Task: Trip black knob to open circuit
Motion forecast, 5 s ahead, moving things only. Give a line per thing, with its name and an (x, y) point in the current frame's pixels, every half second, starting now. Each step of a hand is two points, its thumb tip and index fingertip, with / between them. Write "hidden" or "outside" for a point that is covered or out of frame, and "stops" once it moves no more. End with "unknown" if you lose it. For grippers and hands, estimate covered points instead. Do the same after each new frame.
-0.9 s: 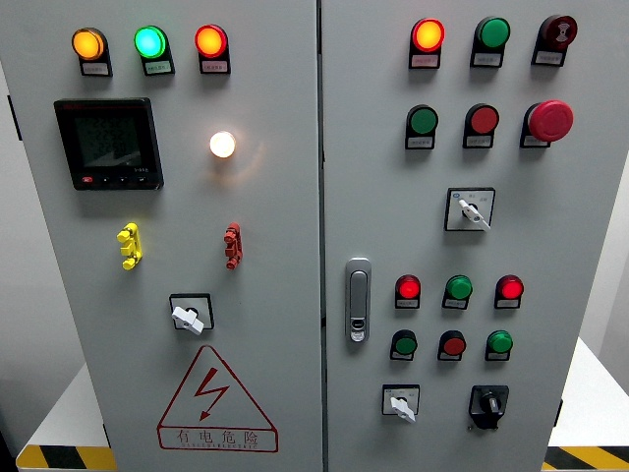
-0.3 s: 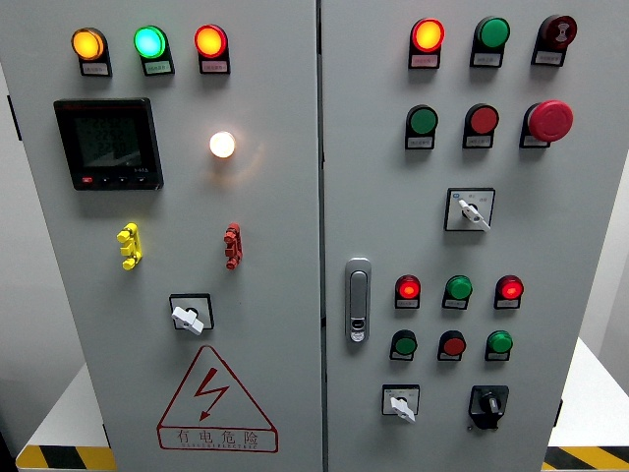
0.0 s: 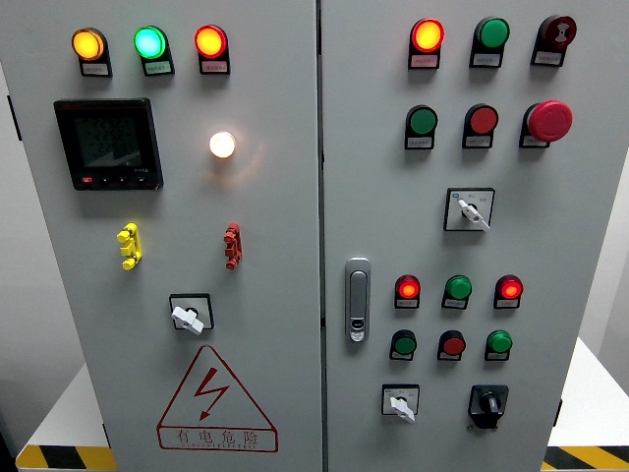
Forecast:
five-fingered robot hand: outside outside outside outside outside (510, 467)/(536, 446) (489, 462)/(515, 437) (480, 460)/(507, 433) (475, 451)/(503, 425) (479, 447)/(500, 421) (482, 448)/(497, 421)

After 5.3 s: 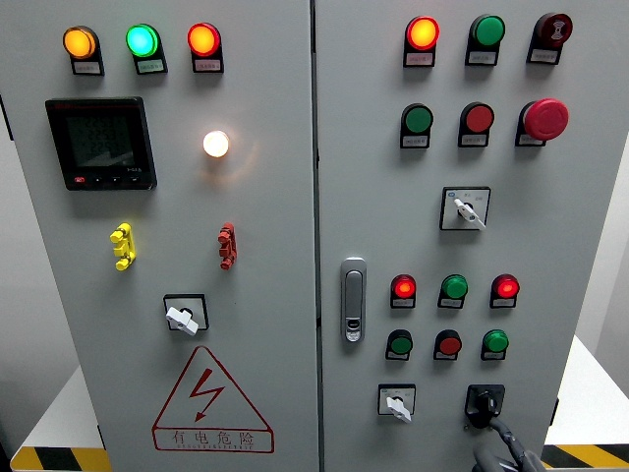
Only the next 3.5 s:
five-fingered robot hand: (479, 450)/(493, 422) (470, 453)/(484, 423) (469, 453)/(483, 422) (474, 453)/(486, 424) (485, 458)/(495, 430) (501, 468)/(511, 441) (517, 470)/(528, 456) (529, 470)/(540, 466)

